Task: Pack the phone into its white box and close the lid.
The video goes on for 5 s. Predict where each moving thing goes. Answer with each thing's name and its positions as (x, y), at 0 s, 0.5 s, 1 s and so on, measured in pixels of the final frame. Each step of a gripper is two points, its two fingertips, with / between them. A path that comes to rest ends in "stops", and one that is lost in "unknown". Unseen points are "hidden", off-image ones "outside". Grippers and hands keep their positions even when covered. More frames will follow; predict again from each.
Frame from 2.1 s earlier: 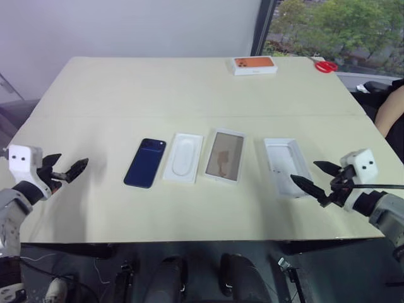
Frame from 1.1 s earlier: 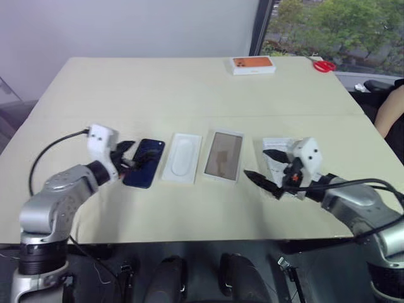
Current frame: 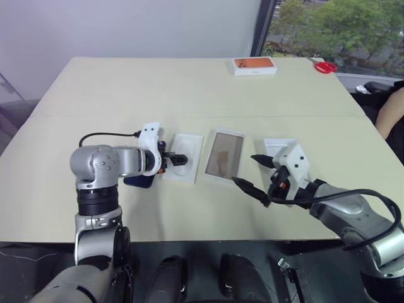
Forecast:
white insert tray: (183, 158) (189, 158) (189, 158) (184, 147) (208, 148) (223, 153) (224, 154) (224, 154) stops
left gripper: (187, 159)/(179, 164) (184, 162)/(179, 165) (182, 162)/(179, 164) (175, 151)/(173, 152) (198, 149)/(197, 151) (216, 152)/(211, 155) (223, 151)/(213, 155) (215, 140)/(203, 142) (189, 149)/(177, 136) (183, 166)/(170, 143) (183, 167)/(170, 145)
right gripper: (232, 177)/(251, 157) (230, 177)/(249, 155) (230, 175)/(249, 154) (236, 182)/(254, 160) (246, 190)/(264, 167) (249, 190)/(268, 167) (249, 189)/(268, 167) (244, 169)/(258, 155) (225, 140)/(228, 138) (215, 137)/(217, 135) (215, 141)/(217, 139)

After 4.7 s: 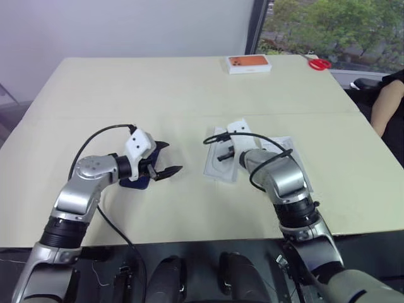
dark blue phone: (140, 164) (140, 164) (140, 164) (140, 164) (140, 164) (140, 164) (140, 164) (140, 164) (142, 164) (145, 162) (151, 158)
white insert tray: (221, 153) (221, 154) (221, 154) (219, 159) (217, 162) stops
white box base: (222, 156) (222, 156) (222, 156) (219, 160) (217, 163) stops
left gripper: (183, 167)/(170, 145) (183, 168)/(170, 146) (183, 169)/(169, 147) (184, 167)/(170, 145) (185, 166)/(171, 144) (184, 167)/(170, 145) (176, 158)/(160, 139) (134, 159)/(123, 157) (141, 165)/(125, 168) (150, 166)/(136, 170) (158, 164)/(149, 169)
right gripper: (217, 140)/(218, 138) (215, 141)/(217, 139) (213, 142)/(215, 140) (209, 159)/(211, 157) (213, 151)/(215, 149) (217, 138)/(219, 136) (214, 135)/(215, 133) (173, 158)/(175, 156) (152, 175)/(154, 173) (149, 177)/(150, 175) (156, 175)/(157, 173)

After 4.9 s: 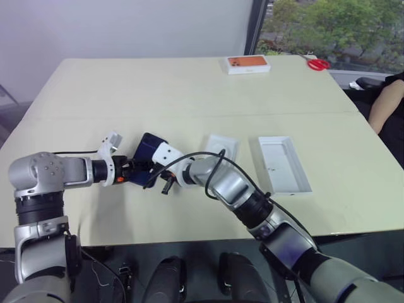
dark blue phone: (147, 160) (169, 153) (190, 146) (213, 145) (219, 155) (222, 162) (222, 163) (222, 163) (224, 163) (235, 165) (241, 166)
white box base: (217, 163) (219, 164) (221, 164) (222, 165) (222, 165) (222, 165) (222, 165) (222, 165) (224, 165) (235, 166) (241, 167)
left gripper: (154, 165)/(145, 170) (173, 160)/(166, 164) (192, 155)/(187, 159) (214, 155)/(210, 158) (222, 162)/(214, 164) (224, 163)/(212, 165) (214, 160)/(204, 163) (205, 167)/(201, 170) (204, 175)/(202, 176) (221, 183)/(220, 185) (227, 182)/(225, 184)
right gripper: (150, 175)/(151, 174) (183, 171)/(184, 169) (216, 167)/(217, 165) (250, 163)/(251, 162) (254, 163)/(255, 161) (256, 162)/(257, 160) (251, 164)/(253, 162) (241, 171)/(242, 169) (237, 174)/(238, 172) (239, 182)/(241, 180) (243, 180)/(245, 178)

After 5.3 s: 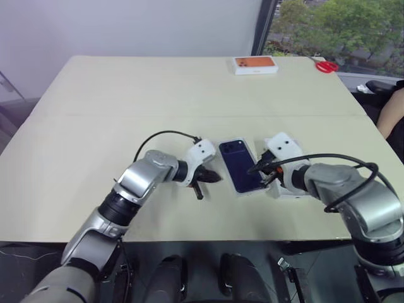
dark blue phone: (242, 166) (242, 166) (239, 167) (240, 167) (240, 167) (245, 167) (251, 167) stops
white box base: (242, 167) (242, 167) (239, 168) (240, 168) (240, 169) (245, 169) (251, 168) stops
left gripper: (222, 178)/(221, 180) (223, 177)/(222, 179) (223, 175)/(222, 177) (216, 170)/(214, 171) (208, 164)/(207, 165) (197, 175)/(196, 176) (201, 175)/(200, 176) (216, 174)/(215, 175) (220, 175)/(218, 176) stops
right gripper: (247, 172)/(249, 170) (255, 172)/(256, 170) (254, 178)/(256, 176) (255, 174)/(258, 174) (256, 169)/(260, 171) (261, 168)/(266, 170) (265, 167)/(270, 169) (277, 166)/(281, 169) (269, 169)/(274, 171) (270, 172)/(274, 174) (272, 171)/(275, 173)

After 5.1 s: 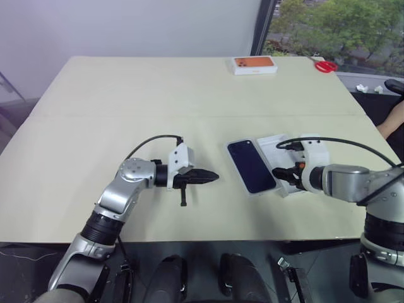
white box lid with blue phone picture: (286, 165) (287, 164) (289, 164) (290, 164) (290, 164) (291, 163) (282, 152) (229, 134) (202, 159) (222, 164) (237, 166)
left gripper: (219, 176)/(218, 177) (219, 176)/(218, 177) (219, 176)/(218, 177) (219, 176)/(218, 177) (219, 176)/(218, 177) (219, 176)/(218, 177) (214, 173)/(213, 174) (191, 161)/(190, 163) (196, 162)/(195, 164) (215, 163)/(214, 165) (227, 169)/(226, 171)
right gripper: (272, 171)/(275, 173) (273, 171)/(276, 173) (279, 170)/(282, 172) (283, 175)/(287, 176) (286, 184)/(290, 183) (290, 190)/(294, 187) (286, 179)/(288, 178) (230, 163)/(234, 161) (206, 183)/(210, 182) (238, 163)/(244, 165) (260, 153)/(264, 156)

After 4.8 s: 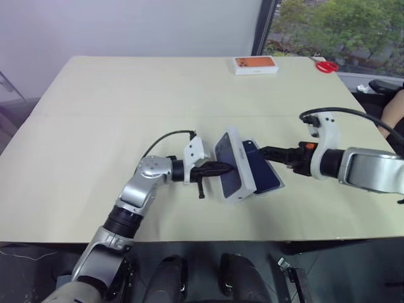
white box lid with blue phone picture: (235, 165) (240, 167) (242, 169) (244, 169) (245, 169) (247, 167) (251, 165) (254, 165) (256, 164) stops
left gripper: (234, 167)/(233, 169) (217, 174)/(216, 175) (218, 178)/(216, 179) (231, 173)/(230, 175) (217, 173)/(215, 175) (227, 174)/(226, 176) (233, 172)/(232, 174) (236, 170)/(235, 172) (238, 169)/(237, 171) (239, 169)/(238, 171) (236, 159)/(235, 161)
right gripper: (258, 150)/(263, 155) (264, 157)/(267, 157) (261, 161)/(263, 159) (258, 161)/(259, 159) (259, 160)/(260, 158) (258, 159)/(260, 157) (261, 156)/(263, 154) (263, 155)/(265, 153) (265, 155)/(267, 153) (265, 155)/(267, 153) (274, 159)/(275, 157)

